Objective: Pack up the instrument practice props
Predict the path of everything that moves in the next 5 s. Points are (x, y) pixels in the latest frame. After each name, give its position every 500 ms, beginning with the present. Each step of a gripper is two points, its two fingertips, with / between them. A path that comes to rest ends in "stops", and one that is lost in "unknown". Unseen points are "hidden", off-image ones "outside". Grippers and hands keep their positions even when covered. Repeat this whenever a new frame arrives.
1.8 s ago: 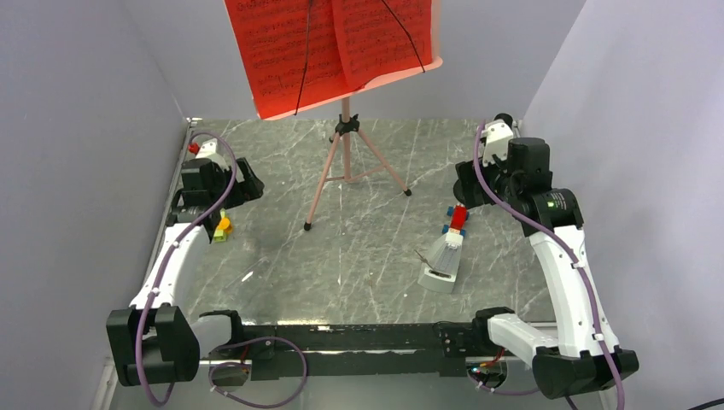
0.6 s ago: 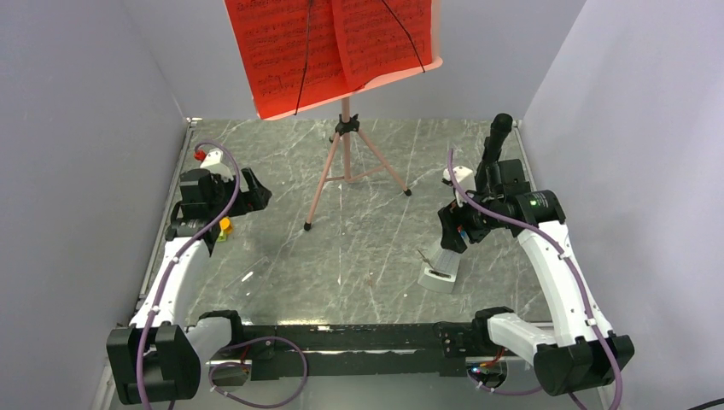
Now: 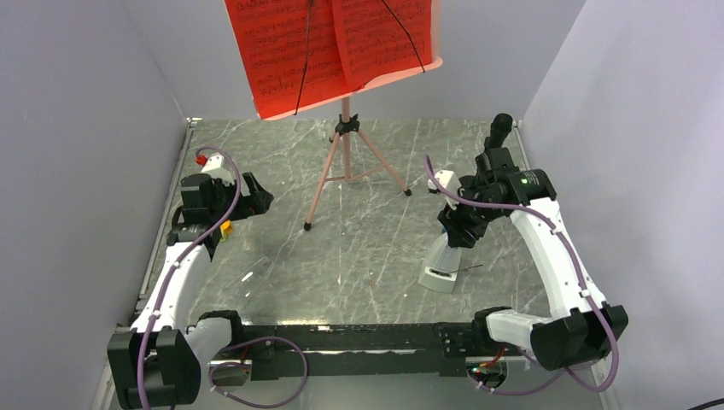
white pyramid metronome: (441, 264) (436, 262) (397, 261) (384, 262) (384, 263) (384, 263) (388, 263) (394, 264) (389, 263) (376, 260) (359, 255)
robot's left gripper: (244, 201)/(271, 196) (243, 207)/(271, 202) (244, 212)/(271, 208) (255, 212)/(281, 215) (314, 205)/(321, 236) (373, 215)/(359, 245) (390, 238)/(373, 264) (402, 230)/(384, 260) (409, 238)/(382, 259) (398, 250)/(384, 264) (352, 232)/(351, 251)
robot's right gripper: (450, 244)/(457, 230) (441, 244)/(441, 232) (411, 246)/(402, 236) (396, 240)/(372, 222) (413, 230)/(408, 197) (412, 229)/(422, 203) (415, 234)/(429, 213) (419, 235)/(434, 214) (423, 235)/(438, 213) (426, 245)/(440, 223) (412, 252)/(416, 232)

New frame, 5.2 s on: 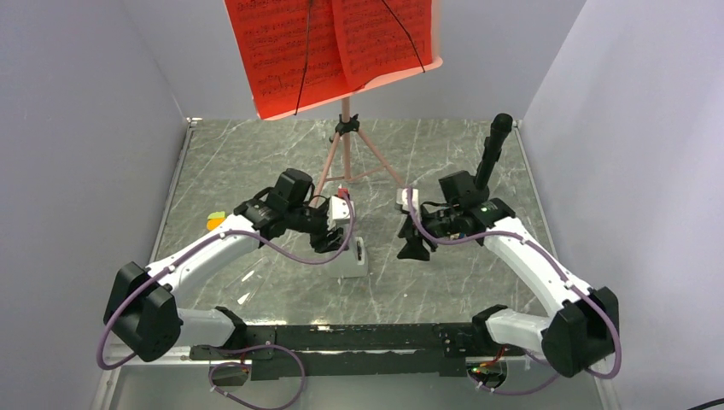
white pyramid metronome: (351, 250) (344, 244) stops
robot's left gripper: (347, 228)/(348, 247) (344, 216)/(349, 232) stops
robot's right gripper: (398, 255)/(399, 236) (367, 238)/(368, 220) (358, 233)/(358, 218) (357, 238)/(356, 226) (357, 235)/(357, 226) (357, 233)/(357, 227) (355, 231)/(355, 227) (353, 230)/(353, 226) stops

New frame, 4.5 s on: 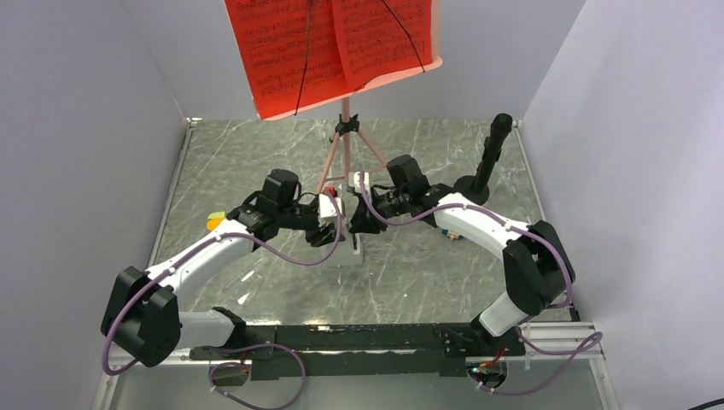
clear plastic metronome cover: (256, 283) (256, 283) (256, 283) (256, 283) (256, 283) (256, 283) (253, 283) (262, 273) (277, 263) (300, 281) (303, 283)
robot's left gripper: (343, 218)/(344, 237) (343, 217)/(345, 235) (336, 204)/(342, 237) (316, 209)/(325, 241) (276, 224)/(292, 252) (253, 245)/(273, 268) (254, 271)/(264, 281) (264, 255)/(274, 261) (271, 251)/(285, 251) (284, 271)/(309, 258) (267, 243)/(292, 231)
robot's right gripper: (349, 232)/(349, 225) (350, 232)/(349, 225) (358, 236)/(360, 205) (370, 234)/(373, 204) (376, 232)/(379, 200) (376, 231)/(379, 200) (379, 236)/(382, 203) (378, 234)/(383, 203) (377, 233)/(382, 204) (369, 230)/(377, 204) (350, 213)/(358, 180)

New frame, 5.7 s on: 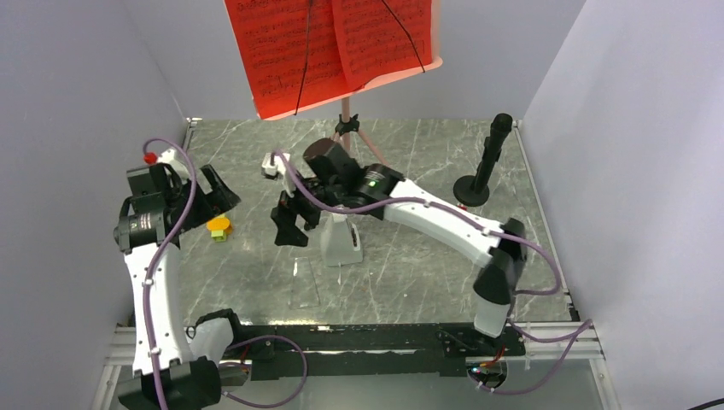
clear plastic metronome cover: (303, 283) (303, 283) (303, 283) (304, 284) (308, 288) (311, 291) (311, 291) (311, 291) (311, 291) (311, 290) (310, 264)
robot's left gripper: (208, 213)/(238, 198) (164, 206)/(199, 184) (170, 217)/(203, 195) (181, 226)/(211, 203) (189, 218)/(217, 195) (207, 212)/(232, 192) (212, 207)/(236, 188) (217, 206)/(239, 188) (219, 209)/(241, 191) (219, 209)/(240, 191) (218, 201)/(239, 187)
robot's right gripper: (276, 242)/(286, 209) (276, 273)/(297, 249) (291, 282)/(315, 265) (287, 280)/(309, 266) (300, 288)/(307, 271) (306, 296)/(314, 266) (309, 295)/(319, 270) (305, 291)/(317, 268) (307, 291)/(317, 273) (308, 292)/(316, 275) (303, 279)/(306, 261)

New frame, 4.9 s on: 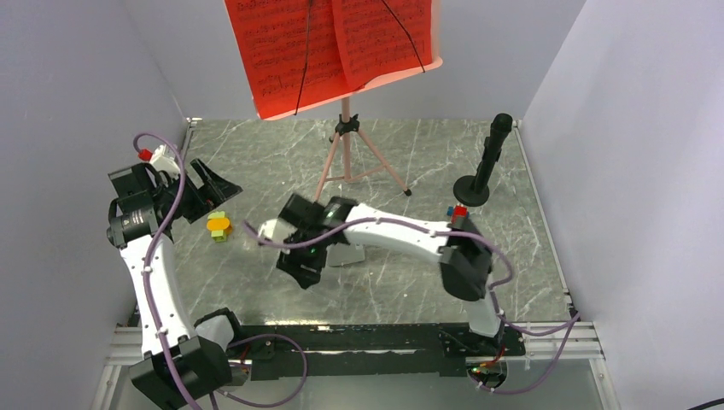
clear plastic metronome cover: (307, 274) (342, 178) (348, 162) (343, 166) (338, 180) (337, 187) (357, 186) (390, 194) (387, 209) (374, 211) (366, 213)
robot's left gripper: (218, 202)/(239, 188) (248, 209)/(269, 208) (297, 203)/(312, 234) (329, 192)/(340, 225) (316, 180)/(335, 211) (305, 175)/(327, 204) (317, 211)/(326, 245) (335, 201)/(340, 230) (342, 211)/(347, 232) stops
robot's right gripper: (304, 285)/(307, 268) (328, 206)/(332, 186) (345, 175)/(358, 158) (327, 175)/(340, 163) (324, 180)/(336, 167) (326, 181)/(338, 168) (340, 183)/(349, 166) (374, 209)/(376, 186) (378, 226)/(376, 204) (366, 223)/(363, 202) (362, 231)/(359, 212)

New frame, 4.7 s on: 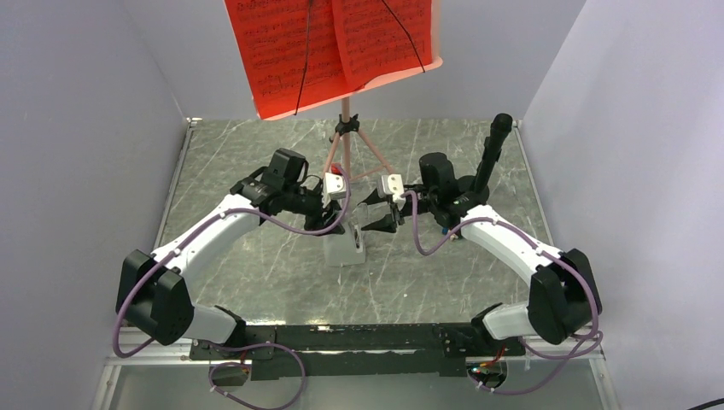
clear plastic metronome cover: (365, 212) (366, 214) (366, 215) (362, 216) (358, 218) stops

